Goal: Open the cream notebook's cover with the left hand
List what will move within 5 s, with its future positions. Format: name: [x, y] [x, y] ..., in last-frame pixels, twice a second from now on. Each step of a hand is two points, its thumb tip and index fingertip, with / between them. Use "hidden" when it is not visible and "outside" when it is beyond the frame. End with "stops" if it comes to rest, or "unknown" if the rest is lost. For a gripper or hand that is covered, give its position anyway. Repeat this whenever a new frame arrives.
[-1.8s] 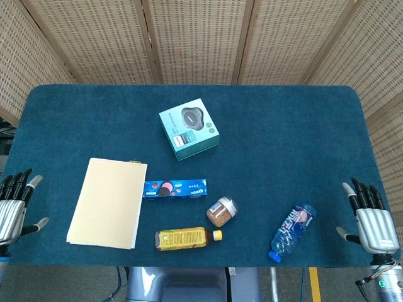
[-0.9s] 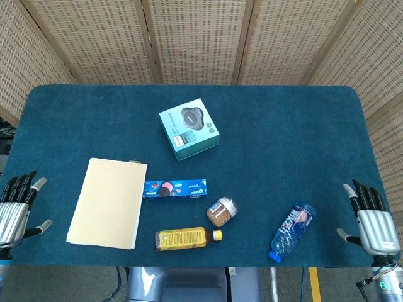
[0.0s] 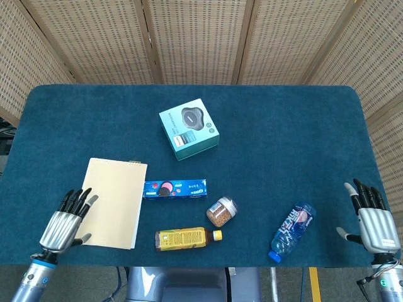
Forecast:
cream notebook: [109, 203] [109, 203] [109, 203] [109, 203] [109, 203] [109, 202] [110, 198] [111, 190] [111, 183] [111, 179] [110, 178]
left robot hand: [90, 235]/[97, 196] [93, 247]/[102, 208] [96, 248]/[105, 211] [98, 248]/[108, 212] [100, 247]/[110, 213] [100, 244]/[111, 212] [100, 239]/[111, 210] [102, 230]/[112, 204] [102, 221]/[111, 198] [101, 214]/[110, 190] [99, 204]/[107, 180]

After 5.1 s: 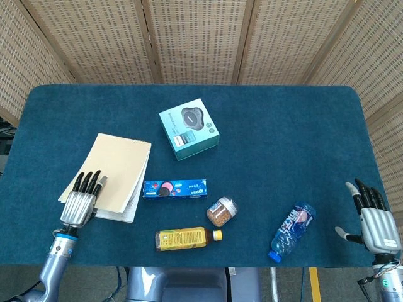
cream notebook: [110, 177] [110, 174] [110, 170] [107, 171] [103, 181] [101, 193] [95, 206] [88, 217] [82, 226] [81, 230] [86, 222]
left robot hand: [99, 202]/[106, 177] [100, 194]/[104, 167] [100, 185]/[102, 170] [97, 182]/[98, 171] [93, 193]/[94, 181] [94, 211]/[96, 199] [87, 225]/[90, 213] [78, 238]/[82, 225] [71, 248]/[75, 235] [69, 245]/[74, 232] [79, 207]/[83, 196]

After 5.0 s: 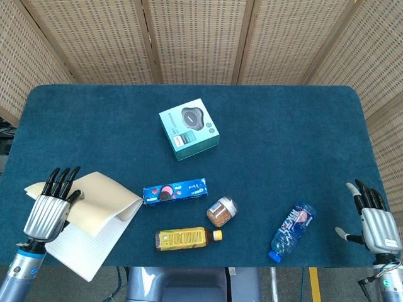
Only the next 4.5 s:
cream notebook: [86, 222] [91, 217] [95, 211] [101, 203] [106, 198] [109, 195] [112, 191] [112, 189] stops
left robot hand: [79, 207]/[83, 196] [92, 184]/[95, 174] [97, 165]/[100, 154] [106, 148]/[109, 138] [116, 140]/[119, 130] [121, 142]/[125, 128] [117, 148]/[123, 120] [114, 155]/[115, 125] [101, 177]/[98, 143] [85, 203]/[79, 166]

